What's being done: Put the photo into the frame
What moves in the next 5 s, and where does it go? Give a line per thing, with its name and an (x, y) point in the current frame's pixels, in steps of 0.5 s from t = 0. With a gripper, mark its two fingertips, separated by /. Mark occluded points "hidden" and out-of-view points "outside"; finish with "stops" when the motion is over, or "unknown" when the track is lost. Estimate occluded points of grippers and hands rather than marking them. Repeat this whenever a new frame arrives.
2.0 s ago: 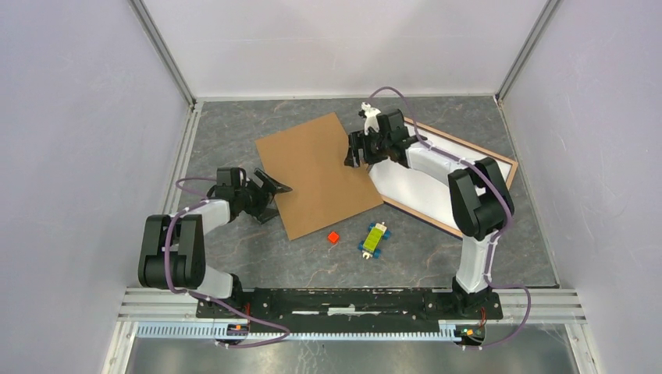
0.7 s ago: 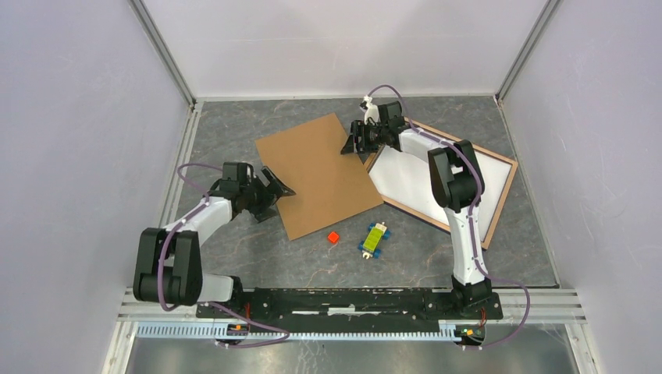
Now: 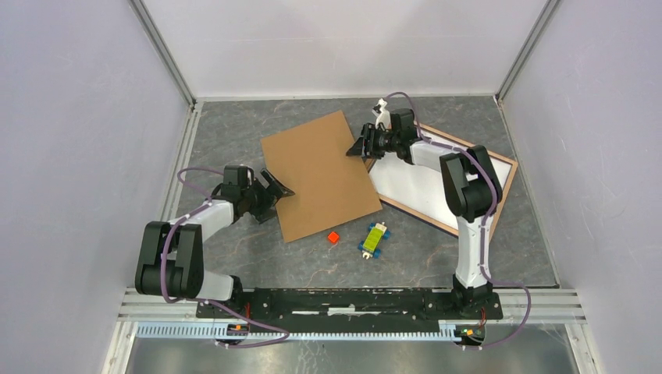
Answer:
brown backing board: (320, 175) (320, 169) (330, 136) (341, 102) (391, 84) (443, 122) (445, 152) stops
robot's left gripper: (277, 212)/(292, 193) (277, 211)/(291, 192) (270, 213)/(286, 195) (277, 167)/(296, 155) (286, 181)/(310, 177) (285, 188)/(311, 187) stops
robot's right gripper: (346, 155)/(354, 156) (339, 163)/(342, 164) (343, 171)/(343, 171) (350, 149)/(350, 149) (422, 92)/(422, 92) (460, 152)/(460, 152) (454, 160)/(454, 160) (455, 163)/(455, 163) stops

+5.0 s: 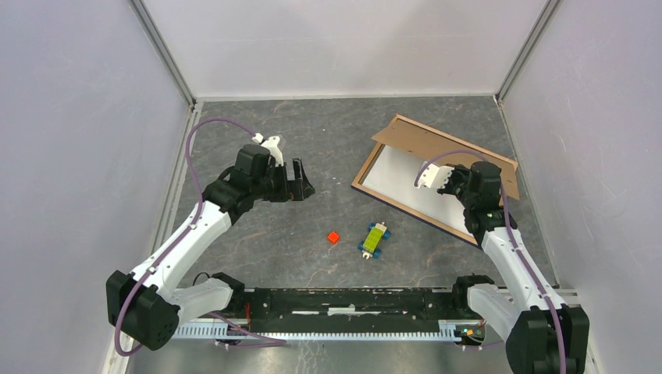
brown backing board: (446, 155) (443, 160) (442, 162) (442, 160) (441, 164) (440, 168) (439, 172) stops
robot's right gripper: (457, 165)/(457, 165) (454, 167)/(454, 167) (453, 169)/(453, 169) (452, 170)/(452, 170) (451, 175)/(455, 168) (443, 192)/(456, 166) (438, 202)/(454, 177) (433, 210)/(450, 188) (433, 213)/(451, 191) (433, 210)/(451, 187) (410, 192)/(436, 181)

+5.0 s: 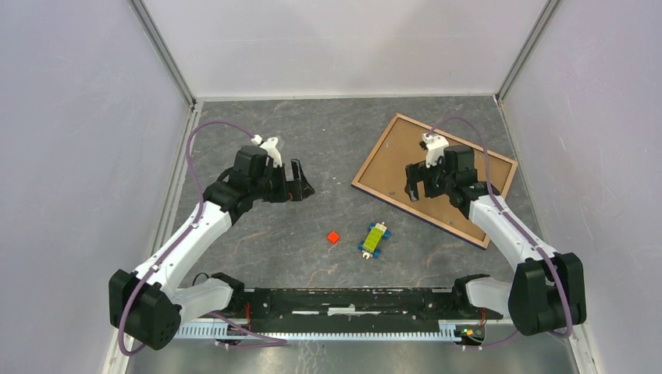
robot's left gripper: (288, 192)/(313, 191) (303, 199)/(326, 194) (342, 159)/(363, 156) (359, 162)/(374, 162) (362, 166)/(367, 166) (357, 171)/(360, 172) stops
robot's right gripper: (406, 189)/(431, 180) (401, 168)/(424, 171) (402, 139)/(420, 148) (403, 137)/(413, 141) (398, 141)/(408, 144) (388, 140)/(394, 141) (379, 153)/(384, 154) (374, 153)/(377, 154) (373, 151)/(375, 152) (368, 151)/(370, 152) (366, 147)/(369, 149)

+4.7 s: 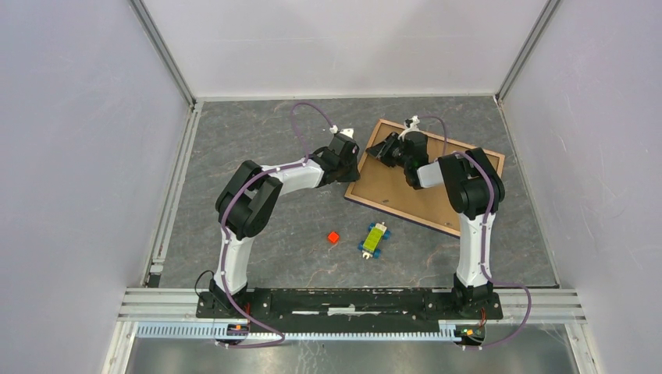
brown backing board: (426, 177) (426, 174) (426, 172) (426, 170) (404, 165) (366, 159) (354, 158) stops
wooden picture frame: (426, 177) (426, 174) (426, 172) (426, 170) (404, 165) (366, 159) (354, 158) stops
robot's left gripper: (355, 177)/(359, 177) (355, 176)/(358, 175) (355, 176)/(358, 175) (355, 175)/(358, 175) (351, 174)/(355, 173) (303, 179)/(306, 178) (295, 194)/(298, 193) stops
robot's right gripper: (368, 150)/(370, 152) (370, 149)/(375, 151) (368, 149)/(373, 151) (363, 144)/(368, 148) (369, 137)/(385, 139) (407, 169)/(431, 167) (414, 156)/(437, 157) (406, 151)/(428, 152) (406, 154)/(425, 156) stops

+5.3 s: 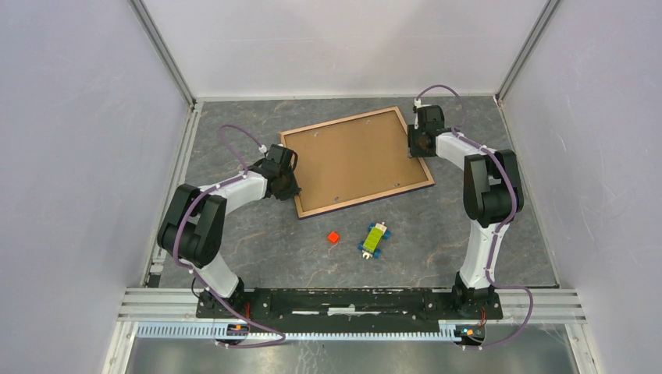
robot's right gripper: (412, 155)/(421, 154) (416, 156)/(422, 155) (421, 155)/(421, 155) (416, 159)/(425, 157) (417, 157)/(424, 155) (417, 153)/(420, 152) (415, 151)/(419, 150) (414, 151)/(421, 150) (412, 151)/(419, 150) (413, 149)/(417, 148) (413, 152)/(436, 154)

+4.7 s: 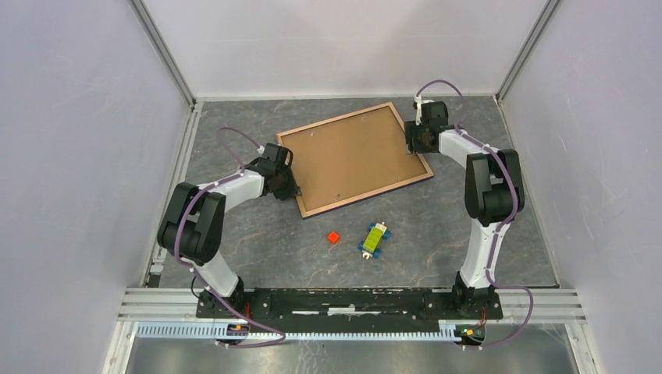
brown backing board: (352, 157) (352, 157) (352, 157) (352, 157) (350, 156) (345, 157) (338, 162) (328, 168) stops
wooden picture frame: (352, 157) (352, 157) (352, 157) (352, 157) (350, 156) (345, 157) (338, 162) (328, 168) stops
robot's left gripper: (297, 195)/(300, 194) (298, 195)/(301, 194) (297, 201)/(308, 196) (296, 209)/(313, 202) (295, 208)/(312, 202) (285, 161)/(307, 151) (276, 150)/(298, 140) (274, 155)/(292, 147) (283, 157)/(288, 155) stops
robot's right gripper: (410, 150)/(427, 148) (404, 174)/(424, 182) (401, 183)/(417, 197) (403, 180)/(413, 190) (408, 179)/(411, 183) (416, 167)/(419, 170) (399, 154)/(403, 155) (384, 141)/(388, 141) (377, 137)/(386, 136) (375, 141)/(387, 140) (376, 141)/(387, 141)

